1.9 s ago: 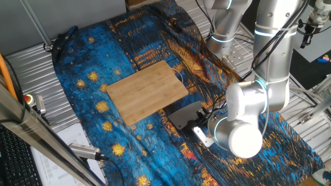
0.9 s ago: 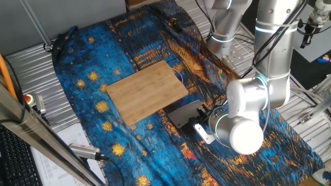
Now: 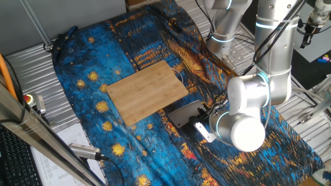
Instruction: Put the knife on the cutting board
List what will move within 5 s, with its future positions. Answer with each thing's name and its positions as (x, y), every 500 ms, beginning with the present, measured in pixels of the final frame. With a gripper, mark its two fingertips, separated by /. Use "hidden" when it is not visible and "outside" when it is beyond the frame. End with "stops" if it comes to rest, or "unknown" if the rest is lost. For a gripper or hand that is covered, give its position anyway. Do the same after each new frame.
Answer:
gripper: (204, 114)/(201, 111) (206, 113)/(203, 110) (207, 110)/(204, 106) (210, 109)/(207, 106) (212, 110)/(209, 107) (213, 112)/(208, 105) stops

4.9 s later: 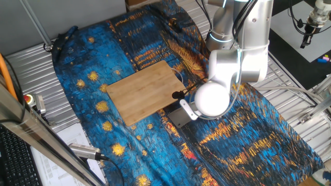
steel cleaver knife: (192, 111) (192, 111) (192, 112) (192, 113) (193, 115) (191, 116) (188, 118) (185, 121) (182, 124) (179, 127) (178, 129)
gripper: (213, 112)/(208, 106) (213, 115)/(208, 109) (214, 115)/(208, 108) (213, 114)/(209, 109) (213, 113)/(209, 109) (211, 114)/(208, 110) (208, 116)/(205, 112) (205, 118)/(202, 114) (203, 121)/(200, 117) (200, 123)/(197, 119) (199, 126)/(196, 122)

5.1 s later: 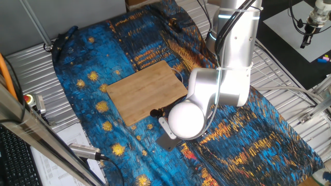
gripper: (198, 126)/(196, 122) (196, 127)/(193, 123) (196, 127)/(193, 123) (196, 127)/(193, 123) (194, 125)/(191, 122) (192, 123)/(189, 120) (190, 120)/(189, 119) (191, 119)/(191, 119) (195, 122)/(189, 116) stops

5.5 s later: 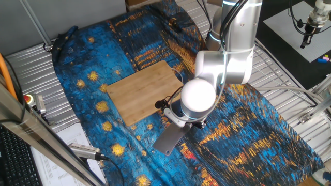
steel cleaver knife: (176, 133) (176, 133) (176, 132) (176, 131) (173, 129) (171, 128) (170, 127) (171, 126) (170, 124) stops
gripper: (195, 123)/(190, 119) (195, 123)/(190, 119) (195, 122)/(191, 118) (196, 120)/(192, 117) (193, 118)/(189, 114) (191, 117)/(187, 113) (190, 116)/(185, 113) (190, 113)/(185, 110) (190, 111)/(185, 108) stops

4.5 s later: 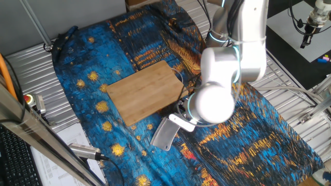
steel cleaver knife: (171, 124) (172, 123) (172, 122) (172, 120) (173, 118) (173, 116) (172, 114) (172, 114) stops
gripper: (189, 112)/(184, 109) (189, 109)/(185, 106) (189, 109)/(184, 106) (189, 108)/(184, 105) (189, 105)/(185, 103) (189, 103)/(184, 100) stops

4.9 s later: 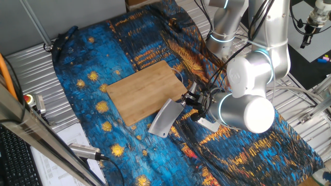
steel cleaver knife: (171, 113) (169, 109) (167, 105) (164, 103) (162, 100) (161, 99) (160, 100) (159, 98) (158, 96) (155, 94) (152, 91)
gripper: (188, 101)/(183, 98) (186, 98)/(181, 96) (183, 92)/(178, 90) (180, 87)/(176, 85) (177, 87)/(173, 84) (176, 86)/(172, 84) (177, 87)/(172, 85) (177, 87)/(172, 84) (175, 85)/(171, 82) (171, 83)/(167, 80) (168, 81)/(163, 78)

